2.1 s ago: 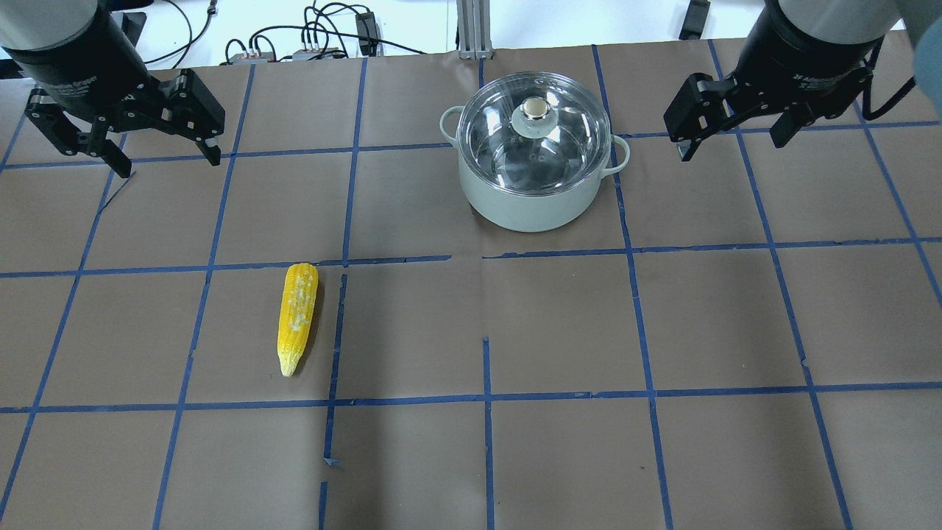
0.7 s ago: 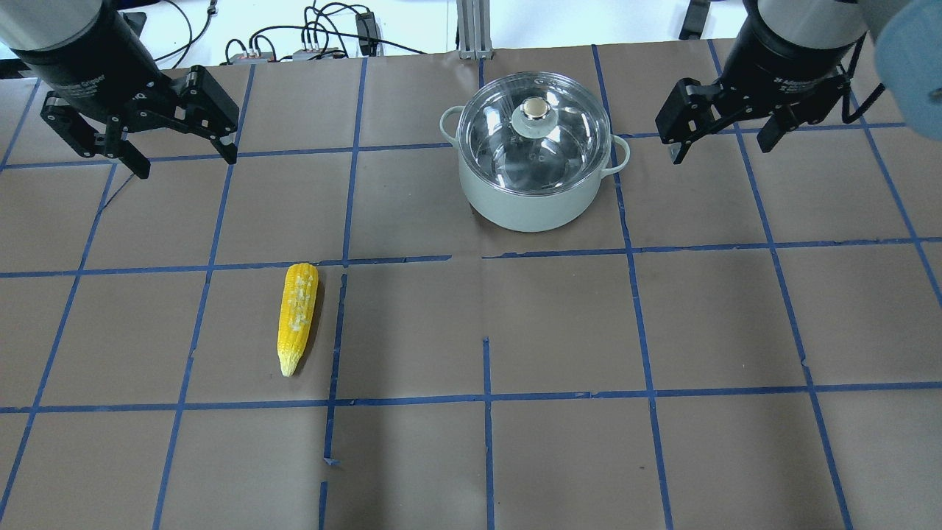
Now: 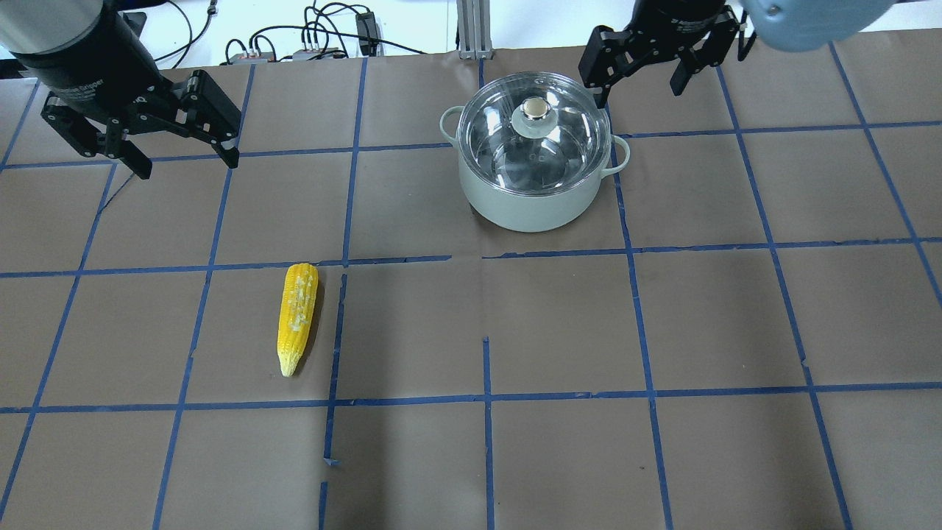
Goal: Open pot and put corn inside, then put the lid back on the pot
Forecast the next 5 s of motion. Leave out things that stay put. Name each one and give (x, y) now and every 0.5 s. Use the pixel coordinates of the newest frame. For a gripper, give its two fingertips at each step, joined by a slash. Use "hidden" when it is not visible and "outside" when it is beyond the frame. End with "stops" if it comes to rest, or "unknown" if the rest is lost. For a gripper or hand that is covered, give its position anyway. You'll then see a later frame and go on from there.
glass pot lid: (534, 134) (534, 134) (534, 134) (534, 134) (534, 134) (534, 134) (535, 132) (540, 125) (568, 95) (600, 80) (631, 81)
robot's left gripper: (152, 172)/(233, 162) (152, 173)/(233, 163) (152, 173)/(233, 164) (152, 172)/(233, 162) (152, 172)/(233, 162) (152, 172)/(233, 163) (152, 171)/(233, 161) (139, 169)/(222, 158) (135, 188)/(213, 180) (165, 256)/(227, 250) (242, 296)/(295, 292)
robot's right gripper: (601, 103)/(672, 93) (538, 96)/(602, 89) (510, 109)/(567, 105) (509, 115)/(561, 111) (513, 116)/(556, 112) (513, 114)/(553, 110) (519, 113)/(548, 109) (523, 101)/(553, 96) (545, 63)/(578, 57) (585, 40)/(628, 32) (611, 34)/(660, 27)

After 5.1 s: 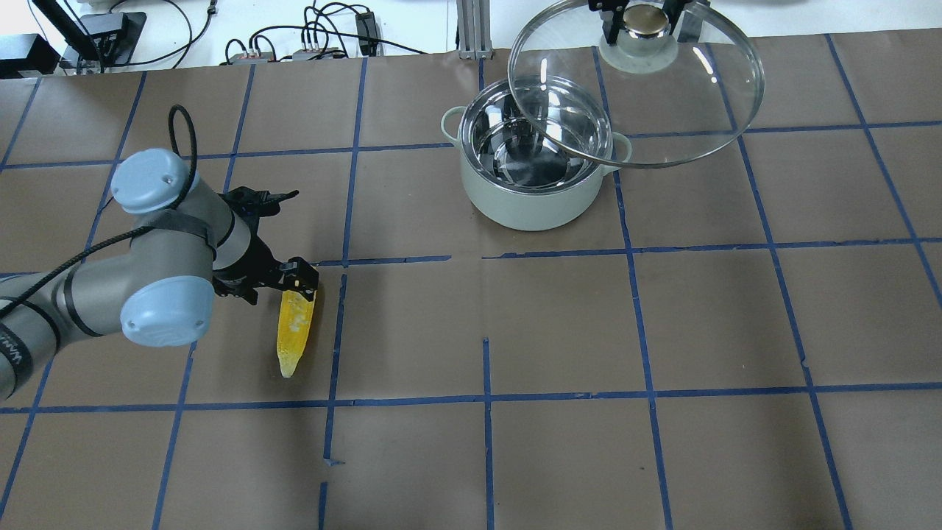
glass pot lid: (636, 81) (647, 116) (659, 157) (672, 196) (676, 202) (680, 199) (681, 205) (680, 208) (680, 208) (680, 208) (661, 197)
yellow corn cob: (297, 318) (297, 318) (291, 317) (289, 296) (341, 240) (409, 177) (463, 143) (491, 127) (510, 131) (524, 142) (535, 145)
robot's left gripper: (254, 296)/(306, 293) (286, 295)/(329, 296) (295, 295)/(314, 296) (295, 277)/(302, 277) (329, 216)/(336, 215) (407, 156)/(414, 154) (466, 116)/(472, 114) (484, 100)/(493, 98) (499, 107)/(511, 104) (487, 108)/(531, 100) (418, 86)/(476, 78)
robot's right gripper: (612, 39)/(661, 33) (623, 78)/(670, 73) (638, 119)/(684, 115) (650, 168)/(695, 164) (654, 172)/(700, 168) (657, 168)/(702, 162) (658, 179)/(703, 173) (658, 180)/(703, 174) (657, 180)/(702, 174) (657, 180)/(702, 173) (653, 172)/(698, 166)

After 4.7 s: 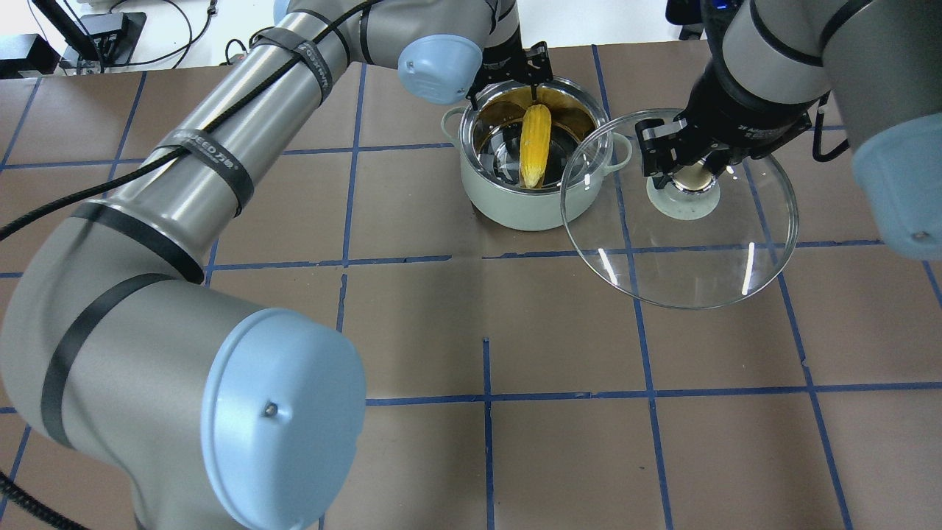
glass pot lid: (680, 208) (651, 191) (613, 172) (567, 148) (548, 133) (541, 125) (537, 127) stops
robot's left gripper: (474, 102)/(528, 92) (380, 89)/(440, 82) (225, 151)/(297, 144) (153, 172)/(238, 166) (158, 154)/(241, 148) (135, 144)/(221, 139) (135, 156)/(220, 150) stops
robot's right gripper: (657, 179)/(702, 173) (646, 167)/(689, 161) (592, 146)/(629, 141) (549, 124)/(583, 119) (531, 113)/(562, 108) (526, 100)/(555, 95) (520, 107)/(549, 101) stops

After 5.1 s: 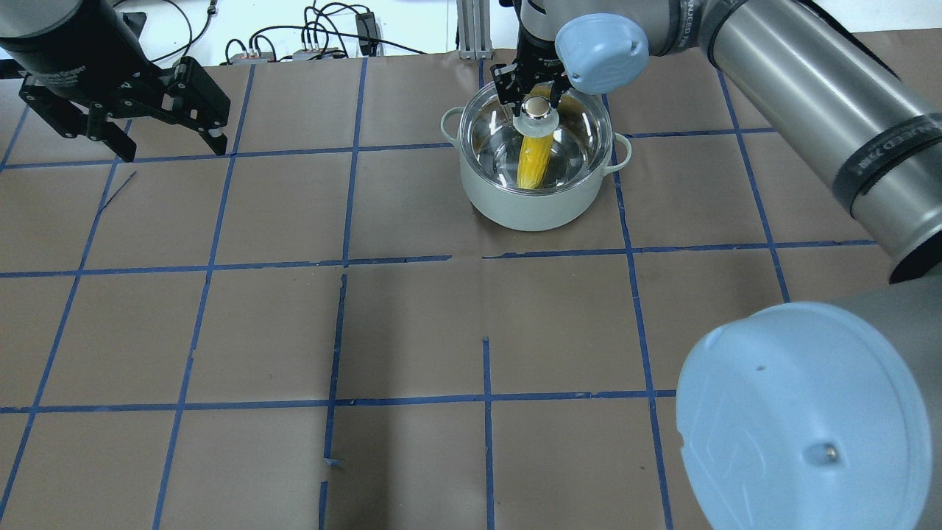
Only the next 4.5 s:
robot's left gripper: (136, 154)/(220, 148) (136, 154)/(221, 148) (136, 153)/(221, 148) (138, 155)/(223, 148) (144, 161)/(228, 154) (149, 167)/(233, 161) (144, 174)/(229, 166) stops
robot's right gripper: (519, 111)/(550, 104) (514, 102)/(569, 91) (582, 68)/(644, 57) (645, 85)/(718, 73) (662, 133)/(741, 120) (675, 152)/(759, 138) (693, 154)/(780, 138) stops

